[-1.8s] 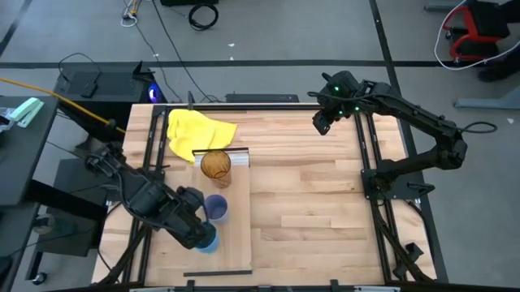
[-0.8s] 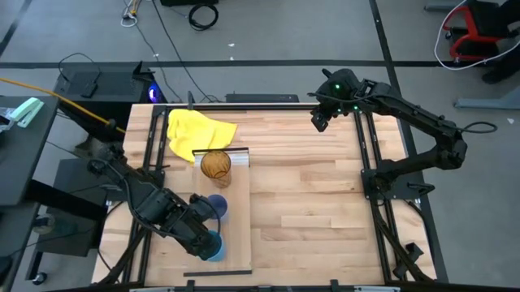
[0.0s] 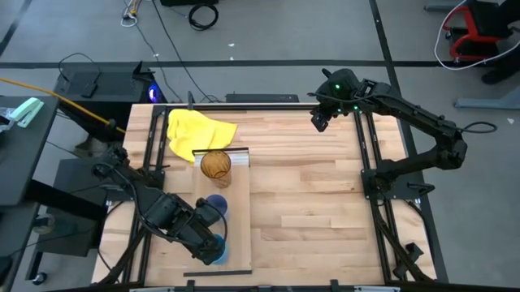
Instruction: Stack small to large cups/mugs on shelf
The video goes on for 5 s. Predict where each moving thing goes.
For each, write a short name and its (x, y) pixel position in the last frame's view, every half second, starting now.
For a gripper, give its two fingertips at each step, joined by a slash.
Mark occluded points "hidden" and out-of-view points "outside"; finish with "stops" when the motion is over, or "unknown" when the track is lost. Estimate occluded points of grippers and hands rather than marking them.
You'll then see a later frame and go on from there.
robot's left gripper: (208, 239)/(208, 240) (208, 240)/(208, 240) (210, 241)/(212, 244) (209, 240)/(211, 243) (205, 237)/(209, 242) (202, 231)/(206, 234) (210, 206)/(211, 208) (206, 164)/(206, 164) (190, 105)/(190, 106) (186, 73)/(187, 73) (197, 54)/(197, 55)
robot's right gripper: (309, 114)/(312, 110) (309, 113)/(312, 110) (309, 113)/(312, 110) (309, 113)/(312, 110) (309, 114)/(312, 110) (309, 114)/(312, 111) (308, 116)/(311, 113) (308, 117)/(310, 114) (308, 117)/(310, 114) (299, 119)/(300, 119) (365, 110)/(364, 109)

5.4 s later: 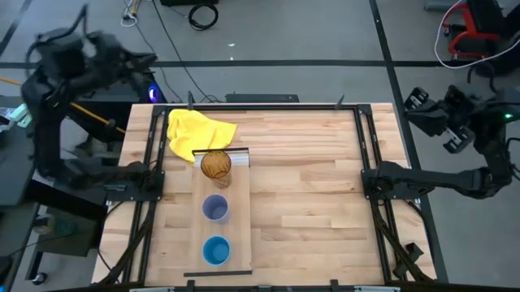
robot's left gripper: (158, 54)/(159, 55) (138, 78)/(139, 78) (164, 76)/(164, 76) (185, 99)/(185, 99) (194, 119)/(194, 119) (199, 126)/(199, 126) (198, 126)/(199, 126) (192, 121)/(192, 122) (189, 123)/(189, 124) (193, 129)/(194, 130) (194, 131)/(195, 132)
robot's right gripper: (404, 114)/(402, 113) (417, 116)/(416, 115) (407, 126)/(405, 124) (356, 133)/(355, 132) (340, 144)/(339, 143) (337, 148)/(337, 147) (334, 150)/(333, 149) (334, 152)/(333, 151) (334, 152)/(334, 151) (334, 152)/(334, 151) (328, 156)/(327, 155)

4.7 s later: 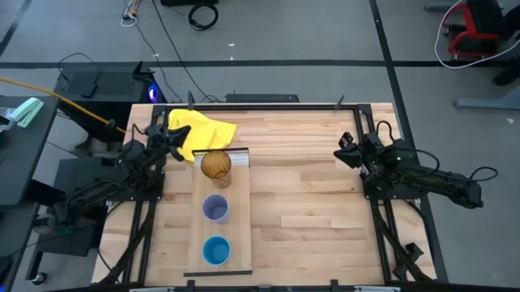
robot's right gripper: (334, 153)/(334, 152) (326, 158)/(325, 156) (331, 150)/(330, 148) (341, 148)/(341, 147) (322, 149)/(322, 148) stops

